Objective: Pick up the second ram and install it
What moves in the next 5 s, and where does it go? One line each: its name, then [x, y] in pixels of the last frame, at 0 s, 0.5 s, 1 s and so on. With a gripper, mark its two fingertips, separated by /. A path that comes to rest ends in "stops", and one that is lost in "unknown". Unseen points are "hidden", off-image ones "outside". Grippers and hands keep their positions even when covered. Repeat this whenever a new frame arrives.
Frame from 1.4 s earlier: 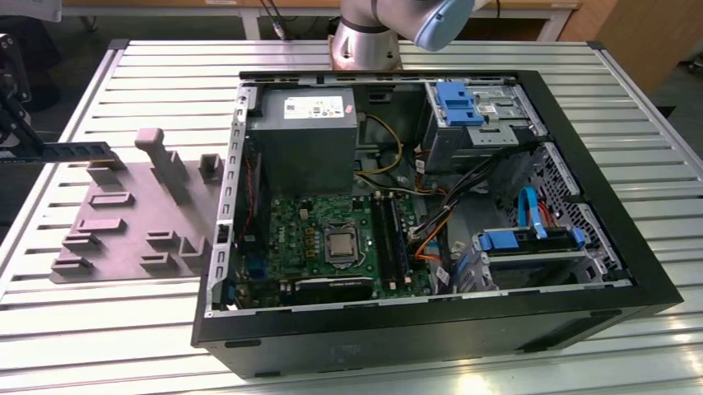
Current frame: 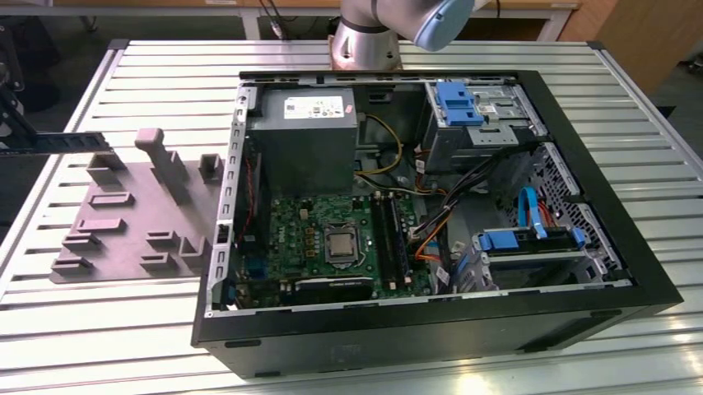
blue RAM stick: [34, 144] [30, 139] [25, 133] [21, 128] [18, 124] [18, 124] [22, 123] [29, 123] [36, 123] [43, 123] [51, 123]
gripper: [35, 151]/[33, 154] [32, 148]/[31, 151] [28, 143]/[26, 146] [23, 137]/[21, 140] [18, 132]/[16, 135] [18, 132]/[16, 135] [19, 132]/[18, 135] [28, 132]/[26, 135] [38, 131]/[36, 134] [44, 131]/[42, 134] [50, 131]/[48, 134]

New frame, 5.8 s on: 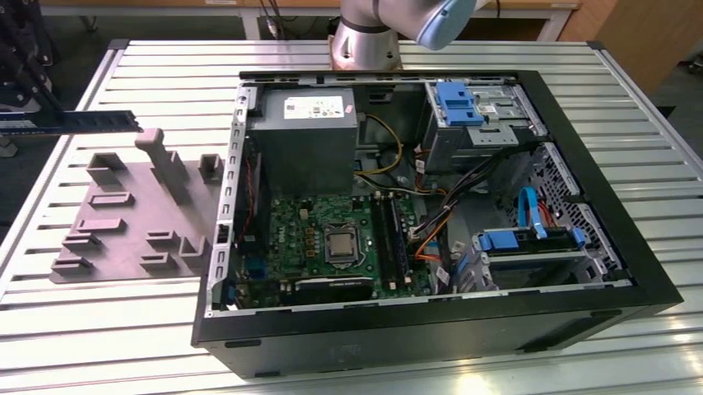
blue RAM stick: [60, 123] [65, 122] [70, 122] [77, 122] [83, 122] [88, 122] [92, 122] [96, 122] [101, 121] [106, 121] [111, 121]
gripper: [60, 131]/[59, 134] [66, 131]/[64, 134] [71, 131]/[70, 134] [78, 130]/[76, 133] [83, 130]/[82, 133] [88, 130]/[87, 133] [92, 130]/[91, 133] [96, 130]/[94, 133] [98, 130]/[97, 133] [101, 130]/[100, 133] [107, 130]/[106, 132]

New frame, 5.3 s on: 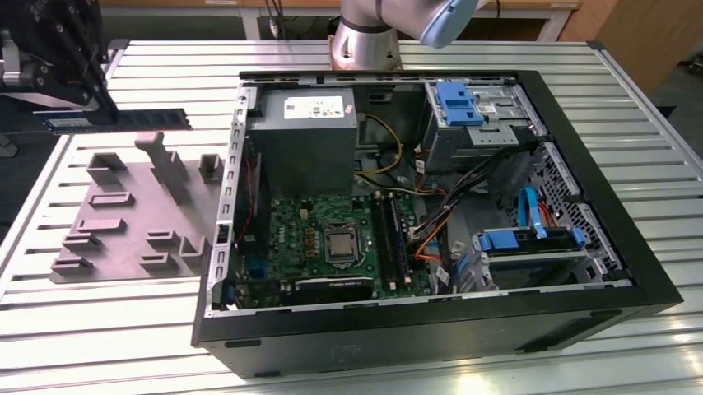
blue RAM stick: [114, 121] [129, 120] [143, 120] [157, 119] [171, 118] [184, 118] [194, 118] [202, 117] [210, 117] [217, 117] [225, 117]
gripper: [114, 129]/[113, 132] [127, 129]/[126, 132] [141, 129]/[140, 131] [155, 128]/[155, 131] [168, 128]/[168, 131] [179, 128]/[179, 130] [189, 127]/[189, 130] [197, 127]/[196, 130] [204, 126]/[203, 129] [212, 126]/[211, 129] [220, 126]/[219, 129]

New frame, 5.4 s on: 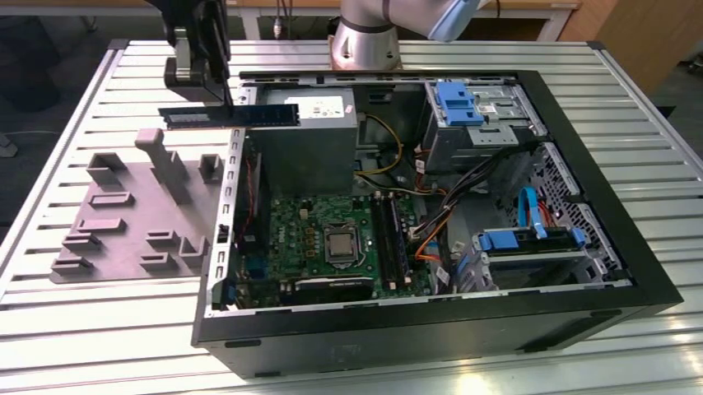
blue RAM stick: [231, 116] [242, 116] [252, 115] [261, 115] [271, 115] [281, 115] [293, 115] [306, 114] [320, 113] [335, 113] [349, 112]
gripper: [226, 126]/[226, 128] [236, 125]/[235, 128] [246, 125]/[246, 128] [254, 125]/[254, 128] [263, 125]/[263, 127] [274, 124]/[273, 127] [286, 124]/[286, 127] [298, 124]/[298, 126] [310, 123]/[310, 126] [322, 123]/[322, 125] [337, 122]/[337, 125]

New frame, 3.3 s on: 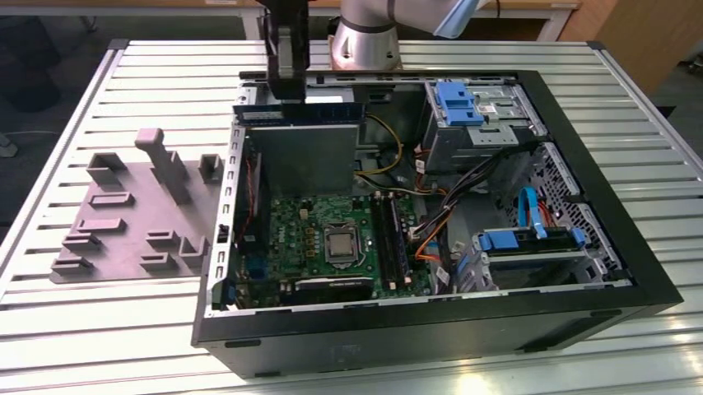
blue RAM stick: [300, 114] [314, 114] [329, 113] [343, 112] [358, 112] [377, 112] [395, 112] [411, 111] [417, 111] stops
gripper: [293, 124]/[293, 126] [306, 123]/[306, 126] [317, 123]/[317, 126] [330, 123]/[330, 125] [347, 122]/[348, 125] [366, 122]/[366, 124] [384, 121]/[385, 124] [404, 121]/[404, 123] stops

